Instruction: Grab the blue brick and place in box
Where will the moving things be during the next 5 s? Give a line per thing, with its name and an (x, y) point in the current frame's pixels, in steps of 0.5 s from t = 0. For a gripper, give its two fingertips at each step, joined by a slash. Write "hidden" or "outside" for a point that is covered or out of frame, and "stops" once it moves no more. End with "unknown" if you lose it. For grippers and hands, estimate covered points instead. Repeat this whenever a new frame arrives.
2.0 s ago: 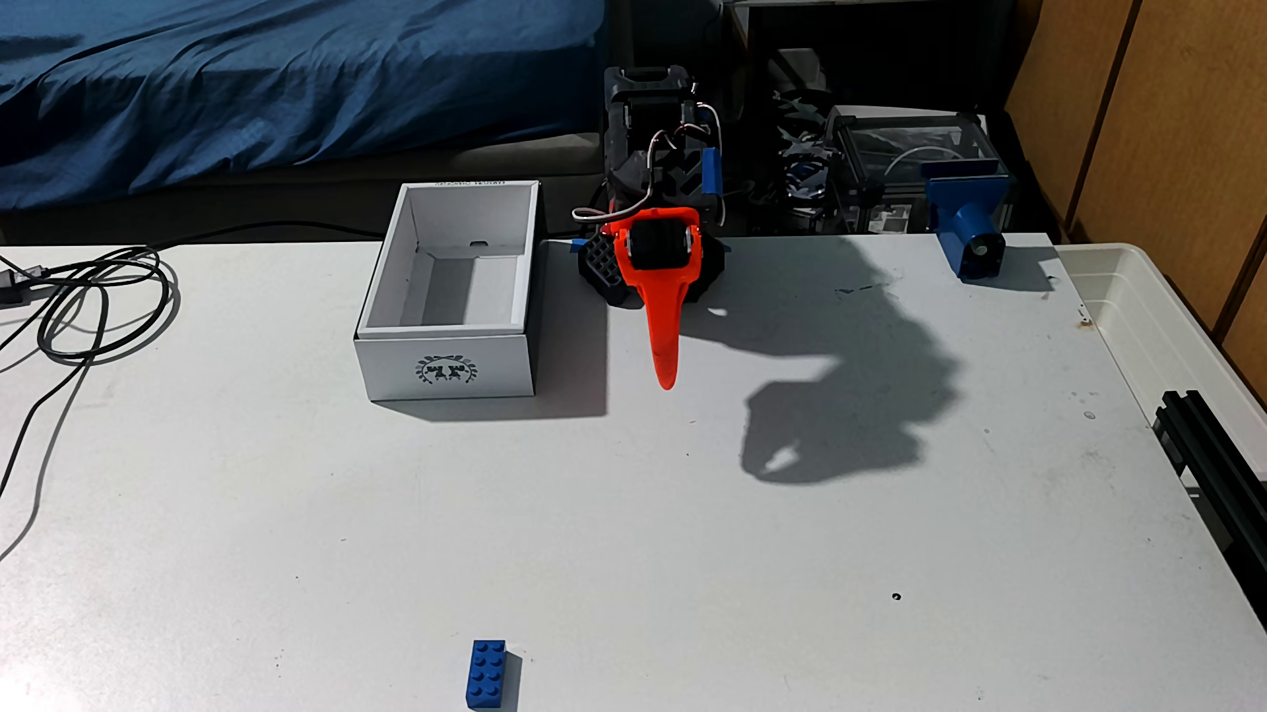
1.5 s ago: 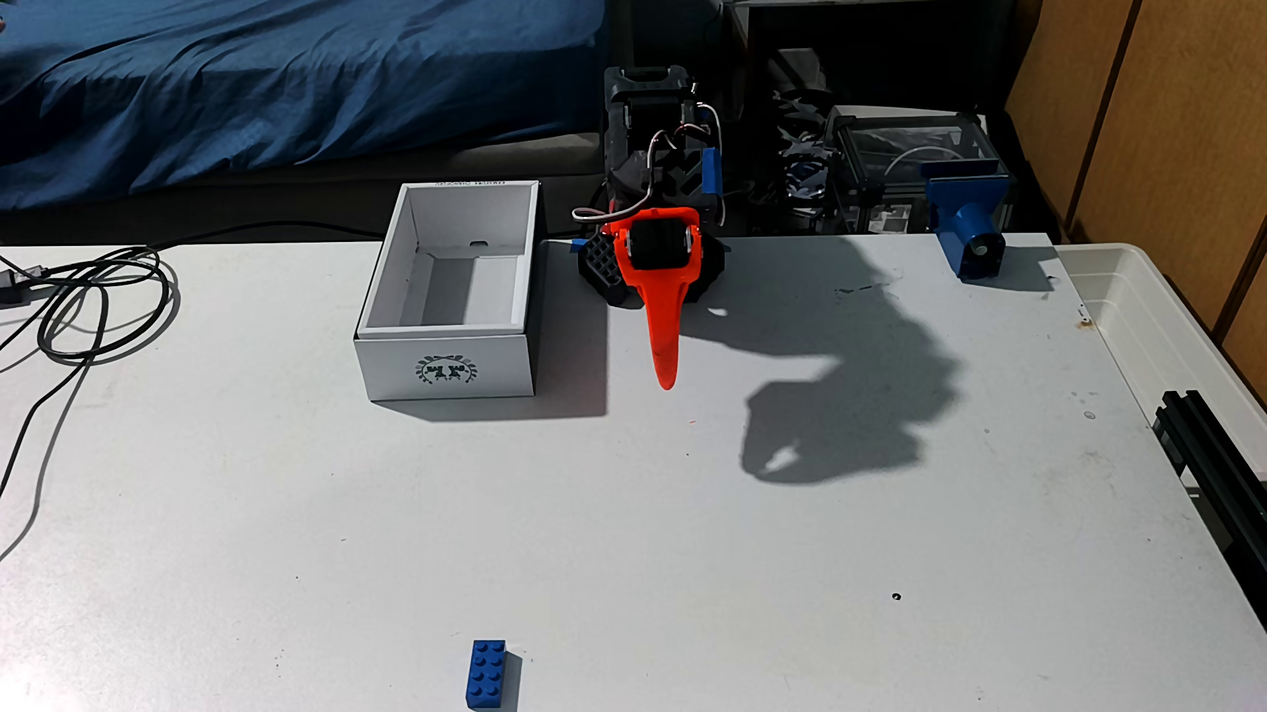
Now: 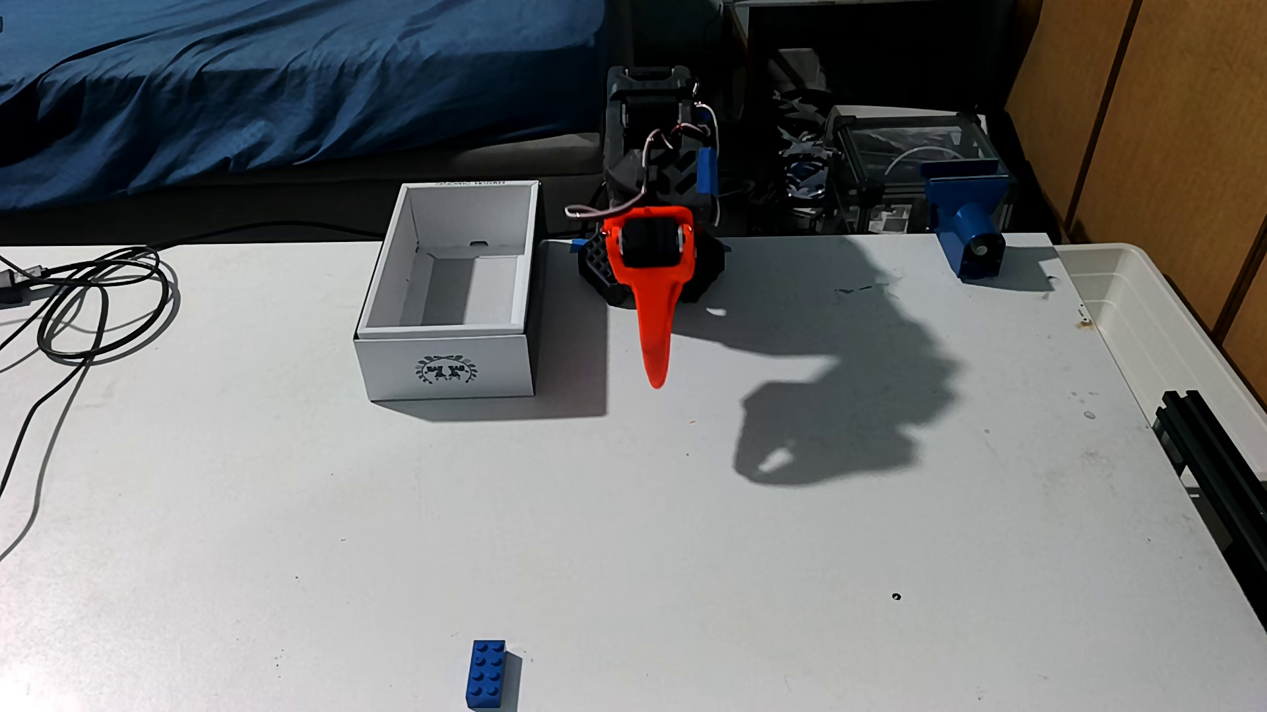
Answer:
gripper: (658, 386)/(658, 386) (649, 192)/(649, 192) (579, 105)/(579, 104) (482, 93)/(482, 93) (307, 195)/(307, 195) (294, 349)/(294, 348) (306, 372)/(306, 372) (299, 371)/(300, 371) (321, 395)/(321, 395) (414, 460)/(414, 460) (407, 523)/(408, 523)

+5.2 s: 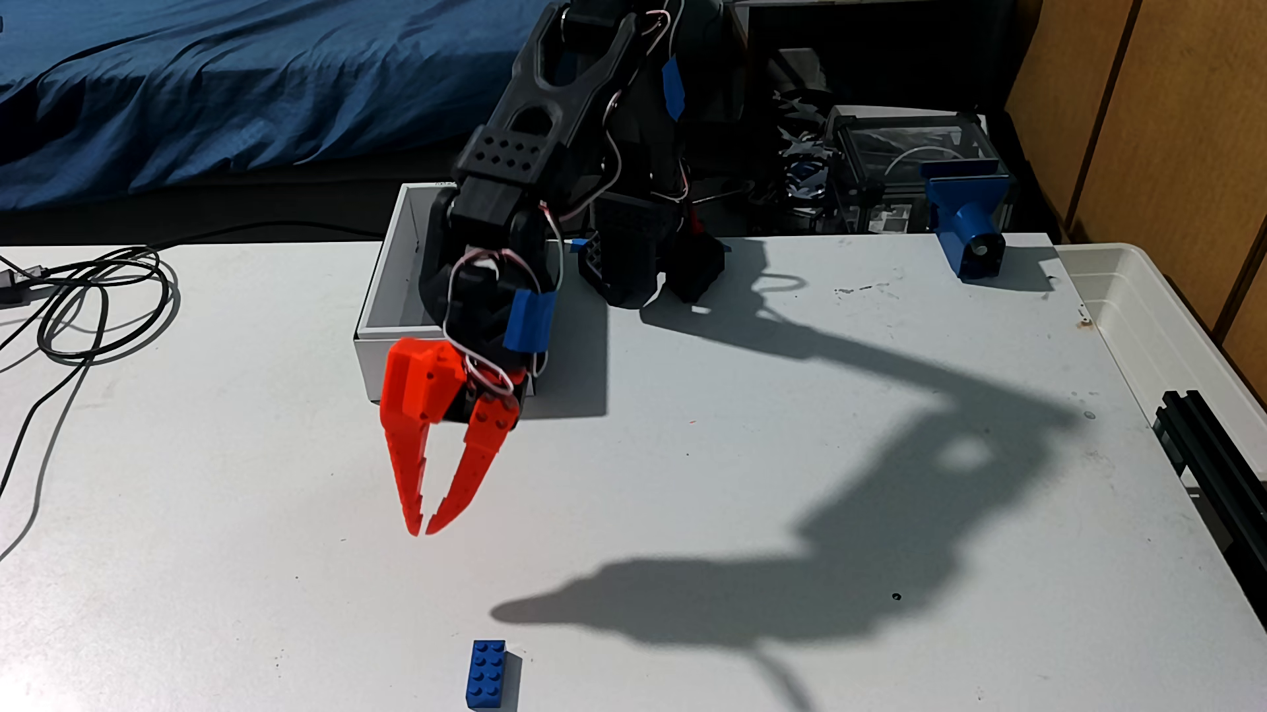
gripper: (420, 541)/(420, 541) (419, 592)/(467, 601) (417, 616)/(505, 633) (405, 655)/(495, 673) (424, 677)/(515, 694) (423, 679)/(476, 688) (423, 687)/(473, 696) (423, 688)/(472, 696) (441, 692)/(476, 697) (447, 690)/(462, 692) (452, 684)/(467, 686)

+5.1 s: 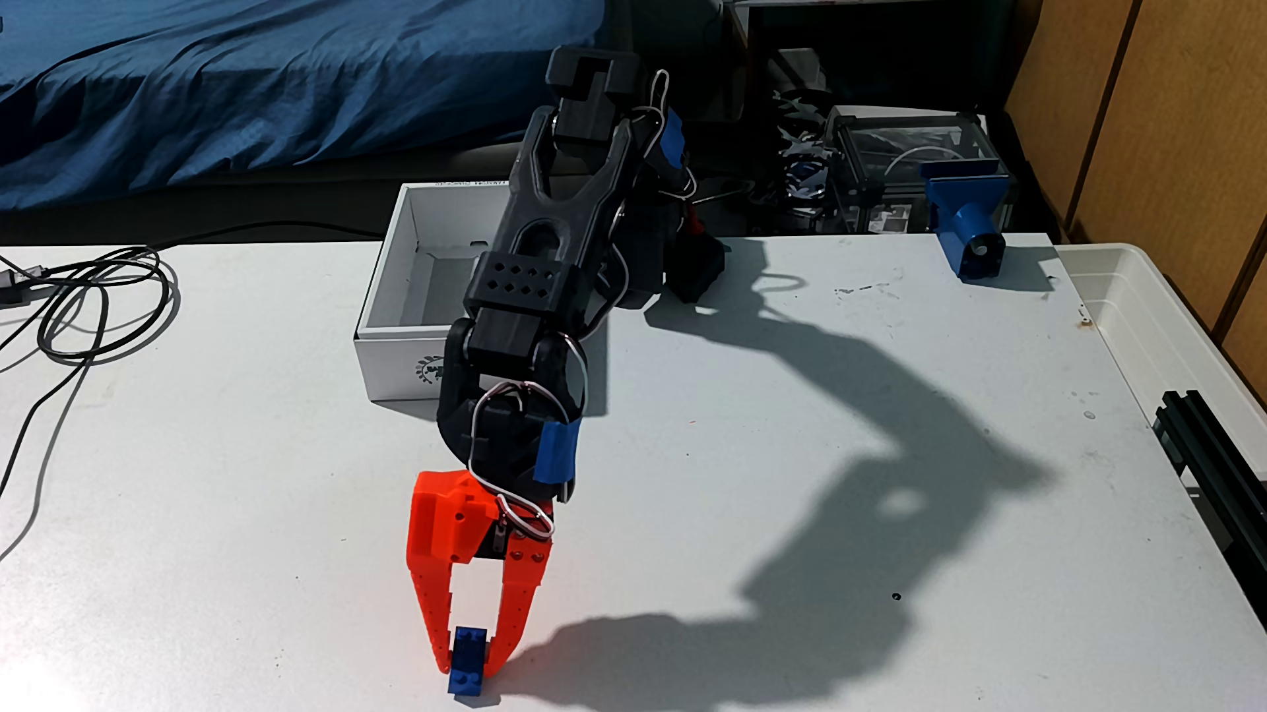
blue toy brick: (467, 661) (488, 567) (462, 428) (427, 324) (441, 284) (455, 243) (465, 298) (469, 320) stops
gripper: (455, 681)/(470, 682) (481, 592)/(496, 594) (457, 439)/(470, 442) (403, 309)/(413, 313) (407, 265)/(418, 268) (449, 254)/(460, 255) (442, 283)/(455, 285) (426, 263)/(481, 272) (433, 220)/(474, 227) (478, 264)/(478, 264) (563, 301)/(563, 301)

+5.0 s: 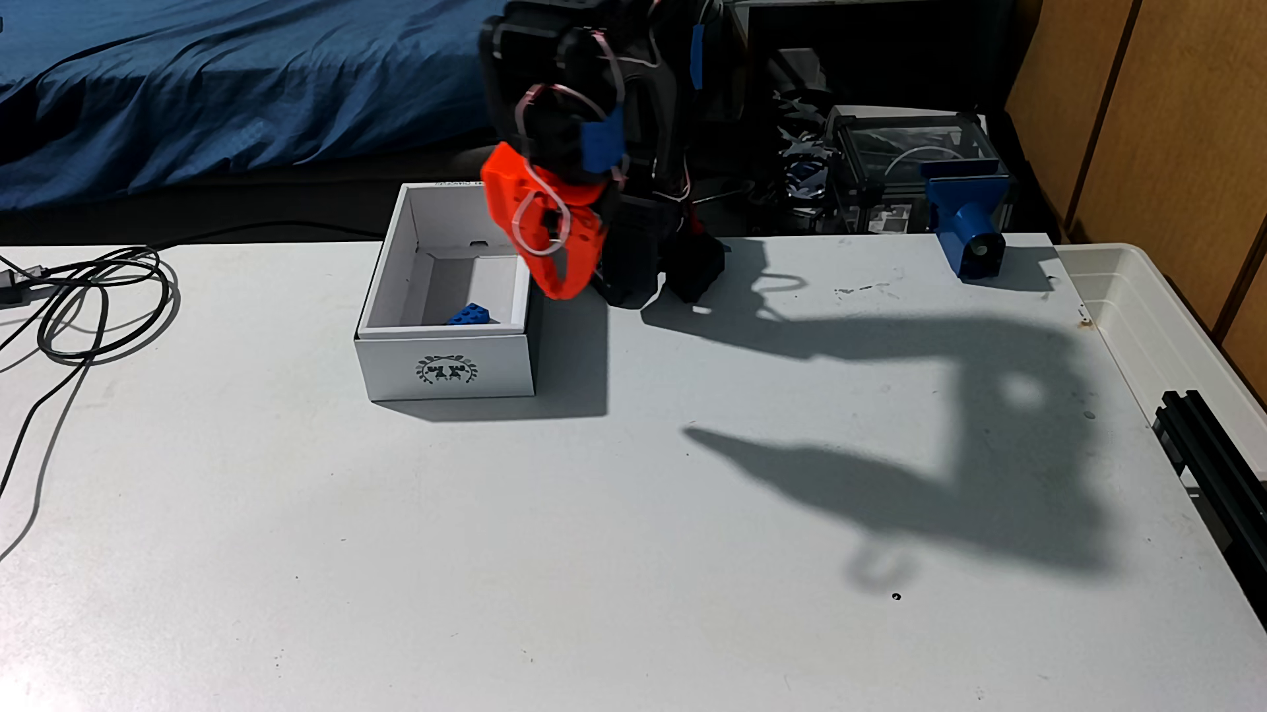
gripper: (563, 301)/(563, 301) (607, 306)/(607, 306) (619, 332)/(619, 332) (624, 317)/(624, 317) (661, 345)/(661, 345) (665, 365)/(665, 365) (674, 371)/(674, 371) (670, 392)/(670, 392) stops

